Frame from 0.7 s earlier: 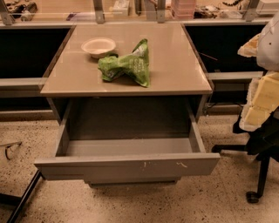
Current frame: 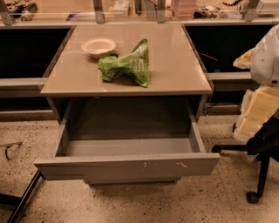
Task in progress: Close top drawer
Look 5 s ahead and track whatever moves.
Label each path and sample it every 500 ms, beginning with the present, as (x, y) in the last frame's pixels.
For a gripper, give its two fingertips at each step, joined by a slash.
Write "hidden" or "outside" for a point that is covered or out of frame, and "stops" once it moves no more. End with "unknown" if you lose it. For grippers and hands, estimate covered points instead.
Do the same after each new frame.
white gripper with yellow fingers: (234, 64)/(239, 137) (221, 87)/(229, 156) (208, 109)/(219, 175) (197, 127)/(211, 191) (189, 138)/(207, 201) (181, 148)/(203, 212) (181, 156)/(205, 217) (184, 163)/(209, 220) (187, 170)/(212, 221) (183, 168)/(208, 221) (171, 162)/(194, 214)

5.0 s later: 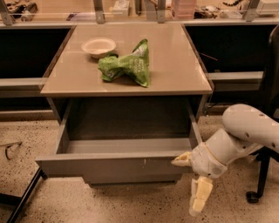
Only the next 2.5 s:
gray top drawer: (128, 136) (128, 133) (128, 129) (128, 123) (128, 113) (128, 112)
white gripper with yellow fingers: (171, 162)/(194, 214) (164, 158)/(185, 206) (156, 154)/(177, 197) (147, 146)/(167, 187) (137, 130)/(154, 175) (137, 128)/(151, 170)

